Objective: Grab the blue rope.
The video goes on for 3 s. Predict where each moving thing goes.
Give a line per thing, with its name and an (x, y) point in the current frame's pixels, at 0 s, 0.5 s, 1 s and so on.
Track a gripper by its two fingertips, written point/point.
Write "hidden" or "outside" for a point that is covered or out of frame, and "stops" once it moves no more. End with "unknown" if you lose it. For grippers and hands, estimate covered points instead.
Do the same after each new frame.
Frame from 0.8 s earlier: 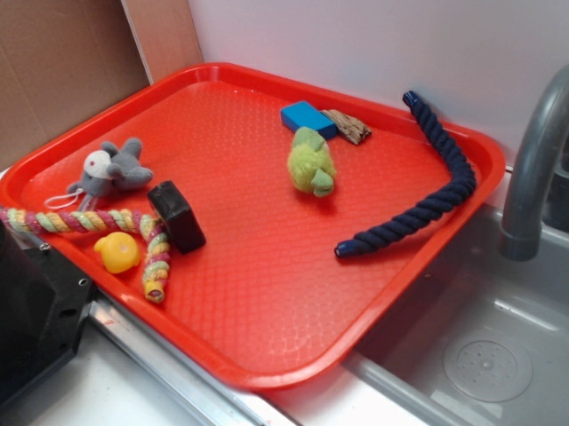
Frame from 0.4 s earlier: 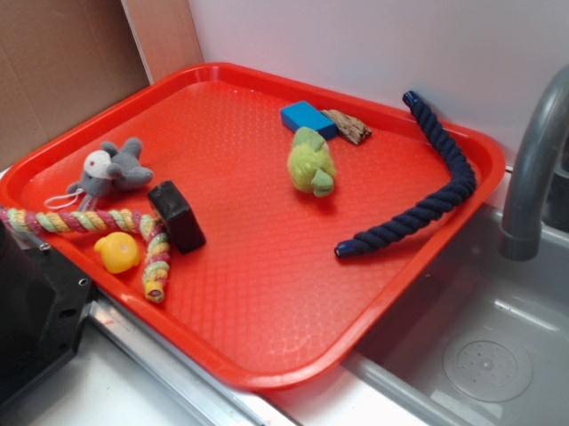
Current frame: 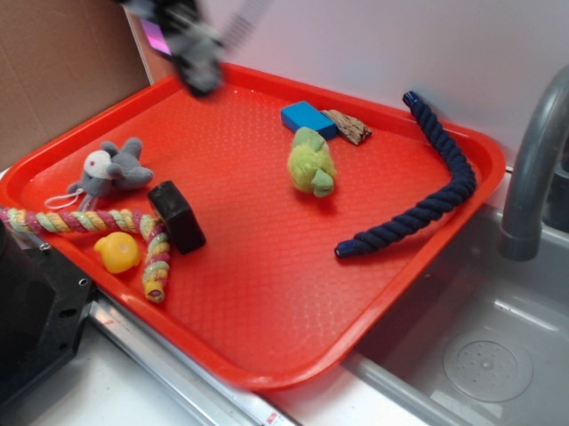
dark blue rope: (439, 193) (439, 193) (439, 193) (439, 193) (445, 197) (389, 158) (356, 135)
robot's right gripper: (181, 68)/(208, 97) (311, 137)/(329, 183) (332, 155)/(354, 200) (414, 225)/(454, 268) (447, 216)/(481, 250) (445, 197)/(464, 214) (267, 84)/(290, 99)

